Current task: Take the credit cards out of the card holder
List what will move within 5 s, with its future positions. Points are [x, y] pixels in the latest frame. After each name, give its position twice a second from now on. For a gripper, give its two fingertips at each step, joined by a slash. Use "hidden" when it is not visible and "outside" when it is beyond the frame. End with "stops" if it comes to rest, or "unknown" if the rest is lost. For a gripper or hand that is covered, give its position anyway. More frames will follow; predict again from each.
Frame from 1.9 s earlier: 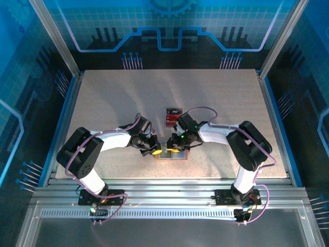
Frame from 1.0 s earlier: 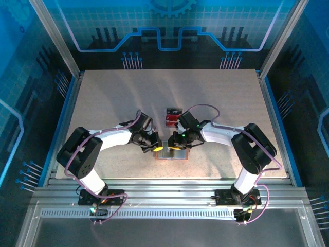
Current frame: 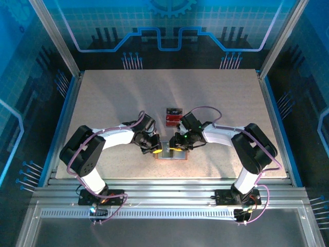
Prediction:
black credit card: [168, 150] [168, 151] [168, 151] [168, 150] [169, 150] [172, 150] [175, 150] stops
robot's left gripper: [161, 151]/[161, 151] [161, 151]/[161, 151] [161, 151]/[161, 151] [161, 151]/[161, 151] [161, 151]/[161, 151] [161, 151]/[161, 151] [161, 151]/[161, 151] [161, 151]/[161, 151] [160, 150]/[160, 150] [159, 146]/[159, 146] [171, 148]/[171, 148]
robot's right gripper: [170, 147]/[174, 149] [171, 150]/[175, 151] [171, 149]/[173, 151] [172, 149]/[173, 150] [173, 149]/[174, 149] [179, 148]/[180, 148] [182, 149]/[183, 149] [178, 147]/[179, 148] [178, 146]/[179, 147] [178, 140]/[179, 141] [178, 144]/[181, 145]

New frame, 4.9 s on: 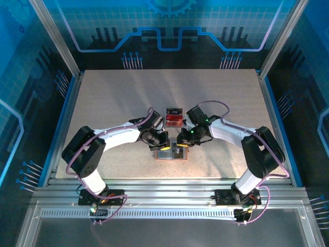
black credit card: [177, 151] [177, 151] [177, 151] [177, 151] [177, 150] [177, 140] [177, 126] [176, 111] [176, 108] [175, 111] [174, 112]
robot's left gripper: [169, 147]/[169, 147] [174, 149]/[174, 149] [172, 152]/[172, 152] [172, 152]/[172, 152] [171, 152]/[171, 152] [163, 140]/[163, 140] [152, 144]/[152, 144] stops
robot's right gripper: [178, 144]/[180, 145] [182, 147]/[184, 148] [182, 147]/[184, 148] [181, 149]/[183, 150] [181, 149]/[181, 149] [181, 142]/[181, 142] [180, 123]/[180, 123] [178, 108]/[178, 108] [175, 105]/[175, 105] [175, 110]/[175, 110] [176, 107]/[176, 104]

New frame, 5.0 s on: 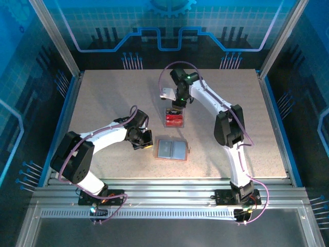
robot's left gripper: [151, 145]/[151, 145] [153, 147]/[153, 147] [157, 152]/[157, 152] [159, 149]/[159, 149] [160, 151]/[160, 151] [160, 151]/[160, 151] [160, 151]/[160, 151] [159, 149]/[159, 149] [164, 147]/[166, 146] [164, 149]/[168, 147] [165, 149]/[169, 148]
robot's right gripper: [176, 107]/[176, 104] [176, 112]/[179, 108] [173, 131]/[177, 130] [167, 143]/[170, 144] [165, 147]/[169, 148] [167, 148]/[171, 149] [169, 149]/[173, 150] stops

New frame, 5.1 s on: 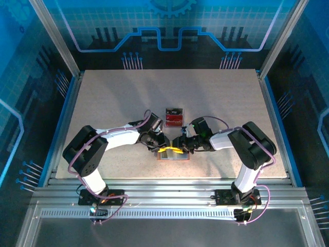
brown card holder with clear sleeves: [173, 151] [184, 149] [191, 148] [193, 149] [193, 149] [194, 149] [193, 149] [189, 147] [178, 147] [176, 147] [174, 147]
robot's left gripper: [165, 149]/[169, 148] [168, 146]/[171, 145] [174, 143]/[176, 142] [174, 143]/[175, 143] [181, 147]/[182, 147] [181, 149]/[181, 148] [180, 149]/[180, 149] [178, 144]/[179, 144] [163, 143]/[164, 142] [160, 145]/[165, 143] [162, 144]/[166, 141]
robot's right gripper: [171, 147]/[173, 149] [173, 140]/[177, 142] [179, 142]/[182, 143] [176, 144]/[178, 146] [186, 144]/[189, 145] [189, 150]/[191, 151] [191, 151]/[193, 152] [187, 150]/[188, 151] [171, 150]/[172, 150] stops

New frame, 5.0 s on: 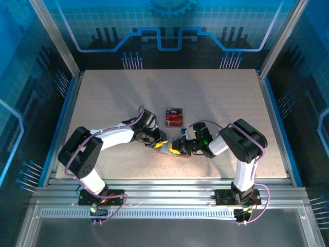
brown card holder with clear sleeves: [174, 147] [174, 147] [174, 147] [167, 145] [169, 146] stops
robot's left gripper: [162, 144]/[166, 141] [165, 143]/[168, 141] [166, 144]/[166, 144] [165, 141]/[165, 141] [174, 144]/[180, 142] [178, 149]/[185, 146] [165, 136]/[171, 133] [162, 144]/[168, 141] [161, 146]/[167, 142] [161, 144]/[162, 143] [160, 145]/[161, 145]
robot's right gripper: [169, 149]/[170, 150] [170, 149]/[170, 150] [172, 148]/[173, 150] [177, 138]/[179, 140] [184, 139]/[187, 141] [182, 141]/[185, 143] [174, 147]/[177, 148] [175, 150]/[178, 152] [177, 142]/[180, 142] [167, 145]/[169, 146] [167, 146]/[169, 147]

